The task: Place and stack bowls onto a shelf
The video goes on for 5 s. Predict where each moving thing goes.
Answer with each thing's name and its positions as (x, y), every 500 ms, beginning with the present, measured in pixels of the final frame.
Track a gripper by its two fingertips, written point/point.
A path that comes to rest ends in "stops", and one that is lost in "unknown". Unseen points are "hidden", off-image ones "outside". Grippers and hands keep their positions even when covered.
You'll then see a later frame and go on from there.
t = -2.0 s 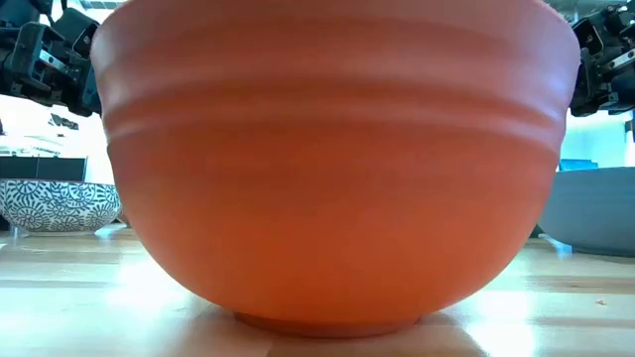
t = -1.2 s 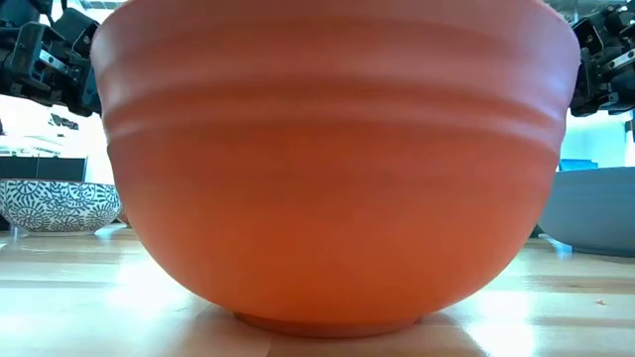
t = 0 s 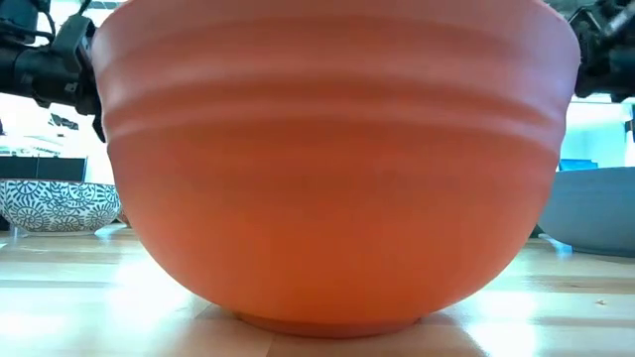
left gripper: (189, 134)/(203, 139) (213, 124)/(228, 129) (215, 112)/(230, 120) (217, 99)/(232, 111) (218, 90)/(233, 105) stops
right gripper: (506, 111)/(491, 117) (466, 114)/(454, 121) (491, 141)/(471, 143) (516, 167)/(488, 166) (536, 190)/(503, 186) (536, 199)/(512, 197) (536, 208)/(521, 208) (531, 208)/(521, 208) (531, 183)/(521, 183) (488, 154)/(478, 154) (445, 125)/(435, 125)

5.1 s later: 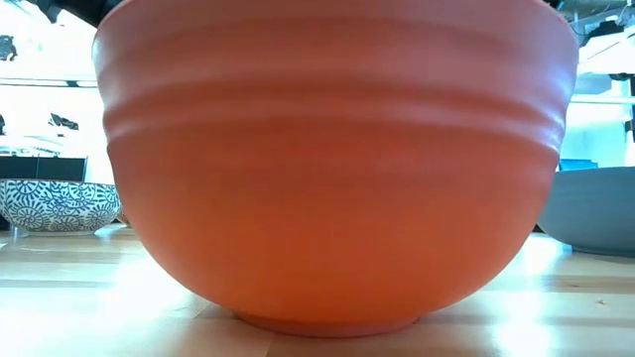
grey bowl: (613, 210) (613, 210) (613, 210) (613, 210) (613, 210) (613, 210) (613, 210) (613, 210) (613, 210) (613, 210) (600, 209)
right gripper: (437, 119)/(427, 119) (409, 114)/(399, 114) (397, 114)/(385, 114) (404, 113)/(386, 113) (423, 110)/(395, 110) (472, 116)/(441, 113) (530, 124)/(496, 117) (589, 138)/(558, 129) (632, 170)/(617, 163) (630, 189)/(619, 184) (612, 197)/(600, 196)

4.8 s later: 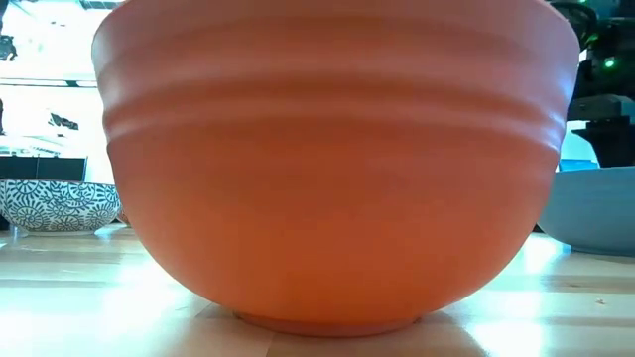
grey bowl: (613, 210) (581, 208) (562, 207) hidden hidden hidden hidden hidden hidden hidden hidden
right gripper: (623, 198)/(610, 196) (595, 196)/(584, 194) (577, 194)/(568, 193) outside outside outside outside outside outside outside outside

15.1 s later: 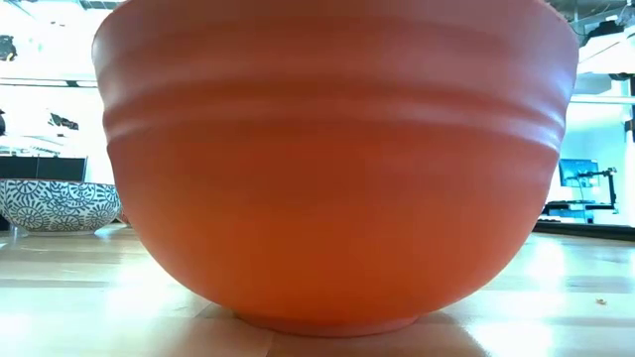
red ribbed bowl: (334, 154) (334, 154) (334, 154) (334, 154) (334, 154) (334, 154) (350, 148) (376, 141) (397, 147) (380, 98) (380, 79)
left gripper: outside outside outside outside outside outside (243, 48)/(220, 84) (275, 54)/(253, 90) (288, 64)/(269, 100) (304, 78)/(296, 115) (303, 89)/(304, 117)
right gripper: outside outside outside outside outside outside (422, 99)/(430, 104) (429, 104)/(437, 109) (437, 121)/(445, 125) (427, 79)/(435, 83) (427, 56)/(435, 60)

